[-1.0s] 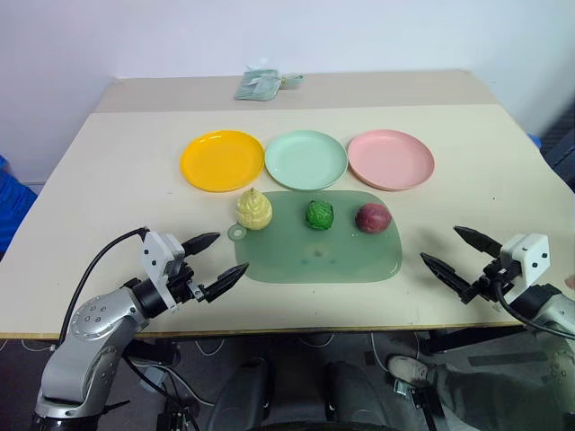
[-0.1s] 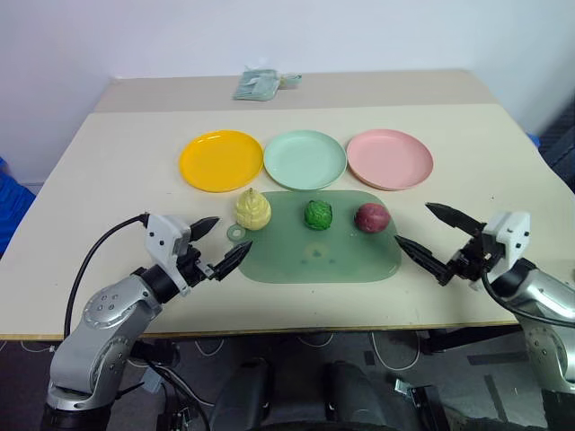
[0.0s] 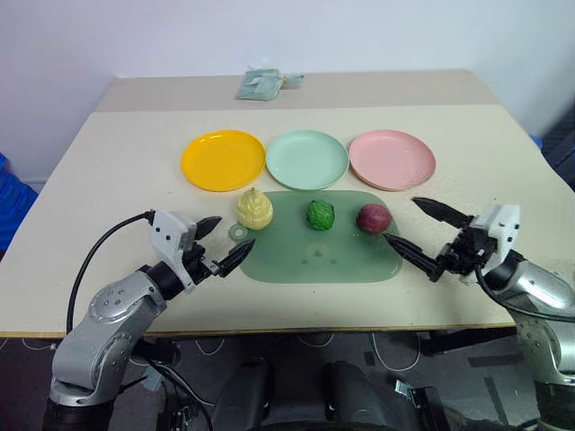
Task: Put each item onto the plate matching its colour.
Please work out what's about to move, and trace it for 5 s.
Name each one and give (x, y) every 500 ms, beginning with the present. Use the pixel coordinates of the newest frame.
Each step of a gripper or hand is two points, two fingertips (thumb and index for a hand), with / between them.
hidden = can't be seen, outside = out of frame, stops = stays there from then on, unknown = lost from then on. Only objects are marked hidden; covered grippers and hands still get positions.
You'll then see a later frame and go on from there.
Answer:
pale yellow vegetable: (254, 210) (254, 210) (254, 210) (256, 207) (241, 186) (220, 150) (237, 149) stops
left gripper: (222, 217)/(255, 239) (227, 200)/(262, 215) (241, 184)/(275, 196) (247, 188)/(279, 199) (232, 170)/(260, 176) (211, 135)/(236, 138) (221, 135)/(255, 139) (243, 173)/(272, 193) (288, 191)/(305, 221) (309, 193)/(318, 225) (318, 191)/(329, 217)
right gripper: (411, 198)/(382, 233) (378, 205)/(360, 248) (381, 206)/(362, 249) (383, 201)/(362, 243) (380, 189)/(357, 231) (373, 174)/(348, 216) (368, 176)/(343, 216) (352, 183)/(330, 224) (379, 205)/(354, 245) (443, 248)/(412, 286) (456, 250)/(422, 288)
human hand: outside (568, 278)/(565, 264) (561, 276)/(553, 260) (562, 277)/(555, 260) (562, 277)/(555, 261) (560, 276)/(553, 261) (559, 280)/(552, 264) (568, 303)/(559, 289) outside outside outside

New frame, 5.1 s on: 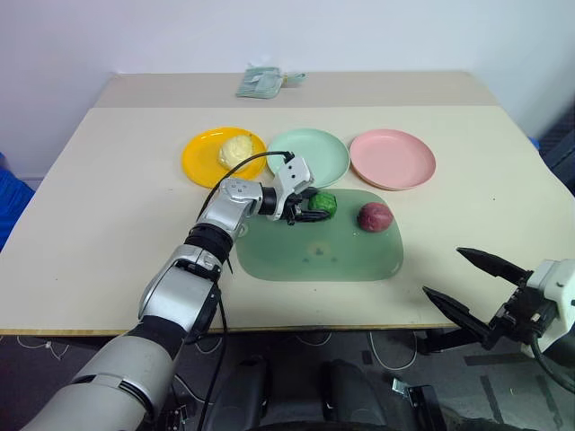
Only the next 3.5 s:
green vegetable: (323, 206) (309, 152) (294, 167) (287, 170) stops
dark red round fruit: (374, 217) (374, 217) (372, 217) (368, 215) (367, 212) (370, 171) (373, 169) (376, 167)
left gripper: (320, 190)/(331, 215) (304, 139)/(326, 150) (281, 164)/(306, 178) (248, 207)/(266, 245) (227, 240)/(239, 288) (224, 228)/(243, 273) (224, 216)/(250, 257) (224, 204)/(256, 242)
right gripper: (456, 249)/(422, 286) (429, 223)/(396, 261) (403, 201)/(371, 235) (390, 193)/(361, 220) (373, 197)/(350, 221) (376, 157)/(353, 175) (379, 150)/(357, 164) (381, 142)/(360, 153)

